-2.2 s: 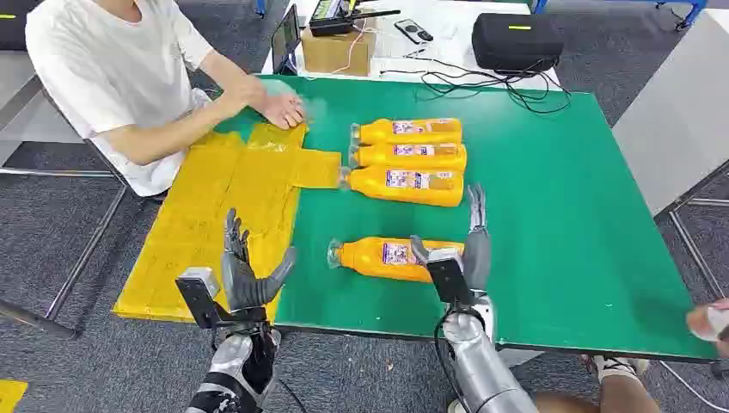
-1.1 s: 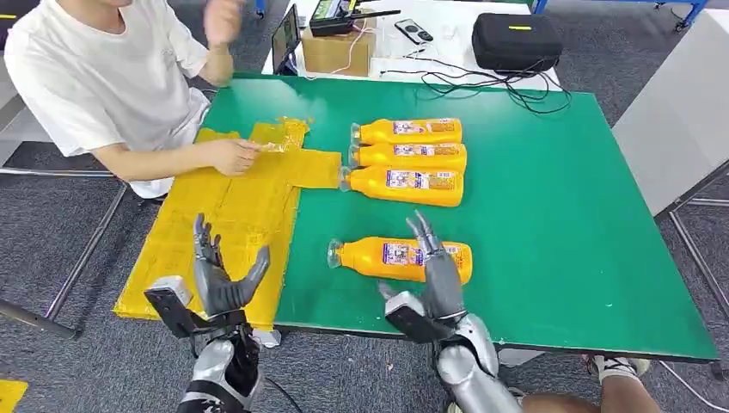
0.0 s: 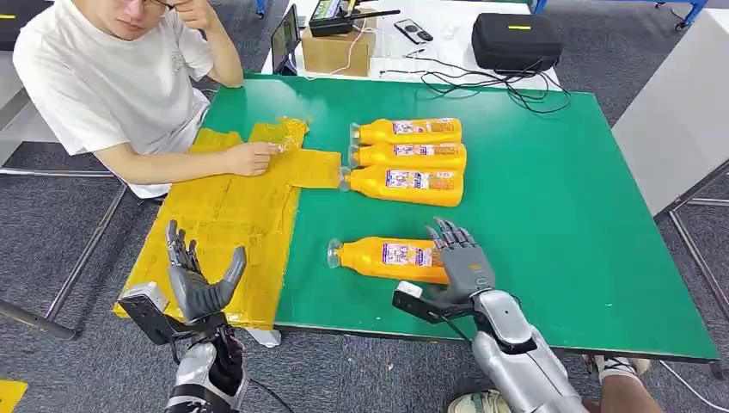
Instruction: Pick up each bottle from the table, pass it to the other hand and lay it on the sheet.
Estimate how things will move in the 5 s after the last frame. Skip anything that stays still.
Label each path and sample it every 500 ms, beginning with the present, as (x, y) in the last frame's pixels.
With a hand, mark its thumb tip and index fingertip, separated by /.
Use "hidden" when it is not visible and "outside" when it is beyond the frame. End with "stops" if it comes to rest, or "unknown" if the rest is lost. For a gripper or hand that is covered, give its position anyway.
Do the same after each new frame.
orange detergent bottle: (402, 259) (403, 257) (403, 252) (400, 251) (416, 226) (426, 214) (378, 253) (351, 283) (354, 290) (343, 293) (331, 297)
orange detergent bottle: (404, 185) (404, 185) (404, 185) (404, 185) (404, 185) (404, 185) (404, 185) (404, 185) (406, 190) (412, 213) (418, 237)
left robot hand: (240, 248)/(172, 221) (239, 246)/(171, 219) (242, 243)/(175, 217) (246, 244)/(181, 215) (252, 249)/(191, 215) (282, 268)/(229, 216) (327, 295)/(281, 227) (351, 318)/(315, 239) (360, 332)/(332, 247) (357, 329)/(337, 254) (353, 327)/(341, 262)
right robot hand: (408, 289)/(428, 227) (420, 281)/(439, 227) (431, 273)/(444, 229) (436, 272)/(441, 235) (429, 268)/(451, 237) (417, 271)/(456, 244) (375, 312)/(408, 271) (347, 342)/(376, 291) (344, 350)/(372, 296) (346, 347)/(367, 295) (348, 343)/(361, 294)
human hand on the left: (275, 145)/(281, 149) (275, 146)/(283, 150) (276, 146)/(284, 151) (274, 147)/(282, 151) (274, 146)/(282, 151) (275, 145)/(282, 150) (275, 145)/(282, 149) (277, 142)/(284, 147) (288, 146)/(296, 150) (323, 186)/(340, 187) (358, 226)/(383, 224)
human hand on the right: (178, 11)/(167, 2) (180, 14)/(170, 4) (176, 13)/(166, 3) (182, 15)/(172, 4) (200, 9)/(193, 2) (202, 4)/(195, 0) (202, 4)/(195, 0) (204, 3)/(198, 0) (203, 5)/(197, 1) (211, 11)/(203, 6) (219, 18)/(209, 12)

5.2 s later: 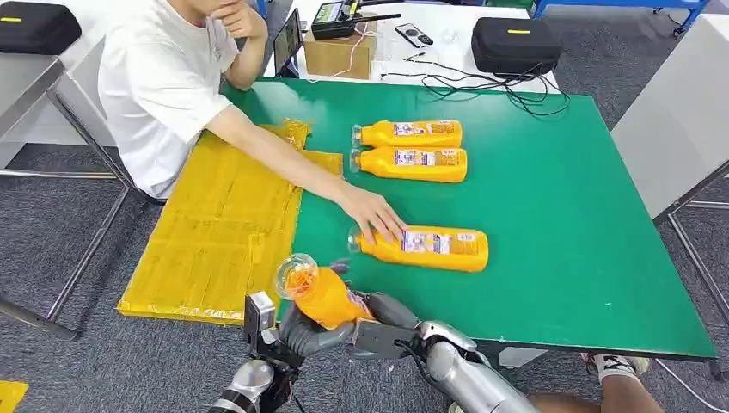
orange detergent bottle: (327, 298) (324, 293) (305, 268) (291, 238) (271, 204) (249, 215) (234, 230) (240, 237) (263, 210) (268, 199) (251, 236)
orange detergent bottle: (420, 246) (426, 262) stops
left robot hand: (352, 326)/(343, 265) (346, 321)/(346, 274) (333, 285)/(301, 248) (316, 261)/(275, 218) (281, 231)/(264, 180) (258, 240)/(252, 191) (241, 253)/(239, 204) (248, 256)/(248, 200) (275, 230)/(269, 168) (276, 221)/(269, 157) (261, 257)/(270, 195)
right robot hand: (349, 342)/(359, 293) (343, 340)/(347, 283) (342, 337)/(336, 261) (353, 307)/(349, 243) (363, 301)/(354, 235) (364, 297)/(350, 231) (360, 291)/(345, 225) (357, 288)/(341, 223) (349, 293)/(330, 227) (354, 294)/(335, 228) (360, 290)/(339, 226)
human hand on the left: (371, 242)/(401, 238) (381, 224)/(405, 217) (260, 113)/(269, 121) (228, 92)/(234, 101) stops
human hand on the right: (222, 21)/(212, 14) (221, 20)/(211, 14) (193, 18)/(181, 11) (174, 20)/(160, 14) stops

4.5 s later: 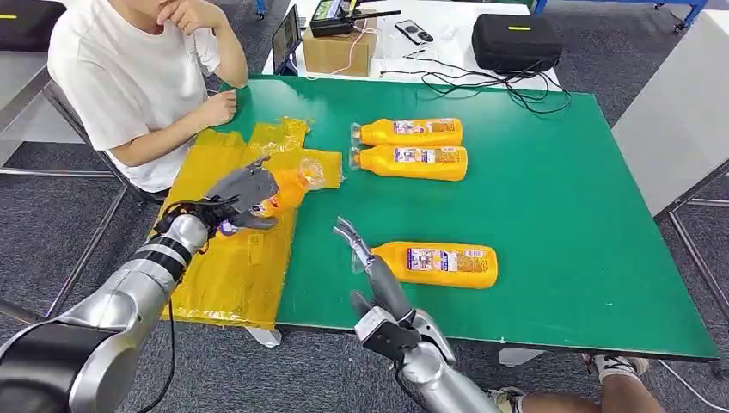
orange detergent bottle: (268, 199) (251, 236) (251, 237) (250, 243) (251, 247) (254, 249) (257, 252) stops
left robot hand: (276, 221)/(269, 157) (261, 257)/(270, 195) (262, 258)/(271, 195) (262, 265)/(271, 205) (272, 268)/(273, 212) (278, 265)/(275, 212) (277, 262)/(275, 211) (276, 261)/(277, 213) (279, 253)/(283, 208) (290, 233)/(294, 188) (301, 213)/(304, 168)
right robot hand: (354, 294)/(335, 228) (360, 290)/(339, 226) (361, 290)/(340, 226) (362, 288)/(342, 225) (363, 286)/(343, 224) (364, 287)/(344, 225) (364, 290)/(346, 227) (364, 292)/(346, 229) (365, 294)/(347, 229) stops
human hand on the left: (231, 94)/(237, 102) (230, 94)/(236, 102) (231, 94)/(237, 102) (231, 94)/(236, 102) (231, 94)/(236, 102) (231, 94)/(237, 102) (231, 94)/(237, 102) (231, 94)/(237, 102) (225, 114)/(228, 125) (210, 164)/(206, 185) (195, 214)/(183, 244)

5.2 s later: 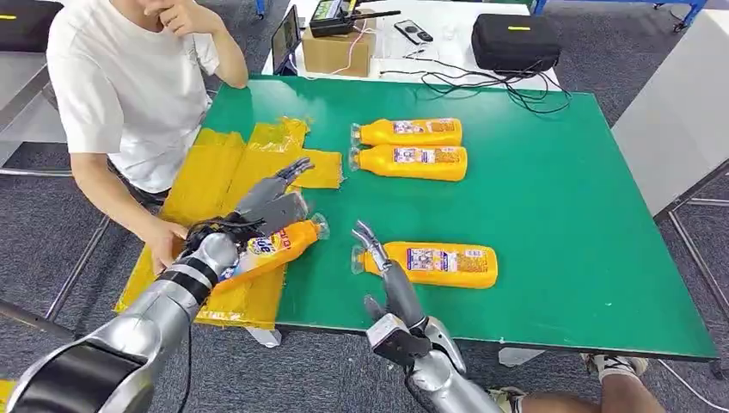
orange detergent bottle: (260, 254) (260, 254) (251, 229) (231, 167) (233, 150) stops
orange detergent bottle: (427, 264) (427, 264) (427, 264) (427, 264) (427, 264) (427, 264) (428, 264) (429, 264) (418, 261) (406, 257) (404, 252)
left robot hand: (305, 205)/(309, 160) (306, 192)/(290, 137) (304, 197)/(270, 133) (297, 231)/(247, 158) (298, 228)/(244, 156) (290, 227)/(232, 152) (272, 228)/(209, 155) (249, 229)/(182, 160) (255, 238)/(191, 166) (265, 246)/(206, 171) (265, 246)/(204, 172)
right robot hand: (368, 298)/(353, 230) (363, 306)/(361, 233) (382, 295)/(388, 223) (436, 255)/(445, 196) (439, 238)/(447, 186) (414, 254)/(415, 186) (435, 281)/(429, 210) (489, 311)/(479, 251) (472, 305)/(465, 249) (441, 290)/(441, 238) (434, 281)/(440, 233)
human hand on the left: (189, 234)/(174, 268) (206, 214)/(196, 241) (214, 186)/(212, 208) (209, 145)/(219, 165) (218, 132)/(229, 154) (226, 104)/(234, 116) (232, 93)/(238, 101) (237, 98)/(243, 106) stops
human hand on the right: (161, 17)/(146, 10) (161, 19)/(147, 12) (162, 19)/(149, 14) (163, 19)/(150, 14) (164, 19)/(151, 15) (169, 19)/(157, 15) (174, 20)/(162, 16) (176, 21)/(166, 18) (176, 23)/(165, 19) stops

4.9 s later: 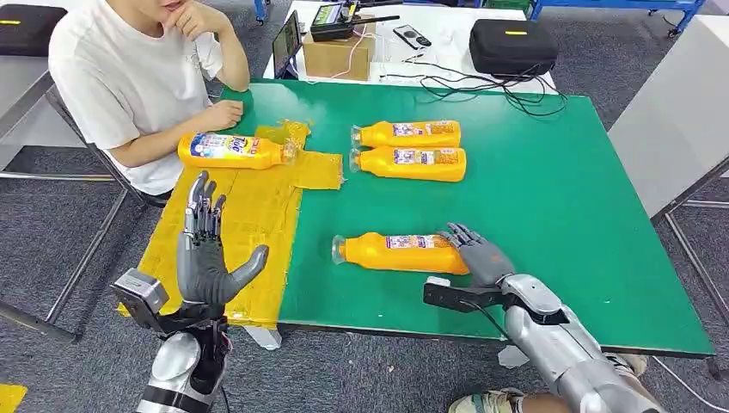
orange detergent bottle: (404, 252) (404, 251) (403, 254) (392, 249) (420, 216) (450, 195) (412, 194) (316, 234) (280, 242) (285, 230) (289, 217)
left robot hand: (265, 246)/(204, 172) (265, 244)/(203, 170) (261, 244)/(200, 170) (212, 235)/(139, 170) (218, 264)/(151, 195) (296, 307)/(257, 221) (338, 321)/(305, 228) (336, 301)/(292, 204) (335, 284)/(280, 200) (334, 269)/(269, 211) (334, 253)/(257, 221)
right robot hand: (434, 283)/(440, 233) (435, 274)/(441, 232) (440, 276)/(439, 235) (432, 287)/(433, 243) (432, 274)/(462, 228) (442, 262)/(486, 219) (416, 264)/(456, 213) (353, 304)/(373, 232) (329, 328)/(342, 244) (331, 340)/(346, 250) (333, 353)/(350, 257)
human hand on the right: (175, 27)/(164, 24) (170, 31)/(157, 25) (170, 31)/(158, 26) (166, 28)/(154, 25) (166, 26)/(154, 23) (166, 26)/(154, 24) (166, 25)/(154, 23) (166, 25)/(153, 23) (161, 45)/(150, 47) (154, 78)/(145, 87) (147, 112)/(140, 128)

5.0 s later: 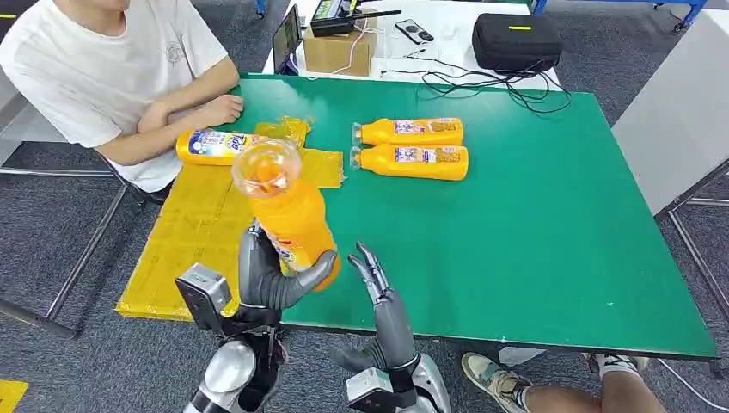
orange detergent bottle: (289, 217) (290, 229) (267, 233) (280, 221) (288, 223) (293, 232) (298, 242) (298, 242) (298, 243) (289, 236) (248, 203)
orange detergent bottle: (411, 162) (411, 162) (411, 162) (411, 162) (416, 187) (424, 227) (432, 268) (421, 271) (410, 274) (401, 276) (401, 273)
left robot hand: (334, 253)/(257, 221) (287, 261)/(277, 203) (265, 257)/(271, 210) (274, 246)/(286, 197) (278, 248)/(293, 197) (277, 259)/(296, 205) (277, 270)/(298, 213) (279, 261)/(298, 201) (282, 251)/(298, 188) (279, 243)/(285, 176) (257, 241)/(219, 165)
right robot hand: (333, 353)/(350, 257) (351, 359)/(353, 268) (354, 354)/(350, 268) (349, 345)/(341, 262) (346, 338)/(337, 257) (346, 332)/(336, 254) (345, 326)/(335, 251) (349, 325)/(338, 250) (352, 325)/(341, 249) (361, 325)/(352, 250) (390, 332)/(392, 260)
human hand on the left: (238, 97)/(244, 105) (236, 98)/(241, 106) (238, 72)/(244, 83) (337, 124)/(352, 122) (381, 171)/(400, 166) (390, 214)/(407, 215) (399, 258)/(415, 264) (332, 237)/(341, 248) (266, 215)/(268, 233) (209, 194)/(205, 217) (187, 173)/(181, 201)
human hand on the right: (147, 112)/(140, 128) (153, 115)/(146, 128) (158, 132)/(157, 149) (170, 132)/(167, 152) (176, 134)/(173, 154) (179, 137)/(176, 156) (182, 139)/(179, 159) (179, 137)/(176, 157) (177, 135)/(174, 156) stops

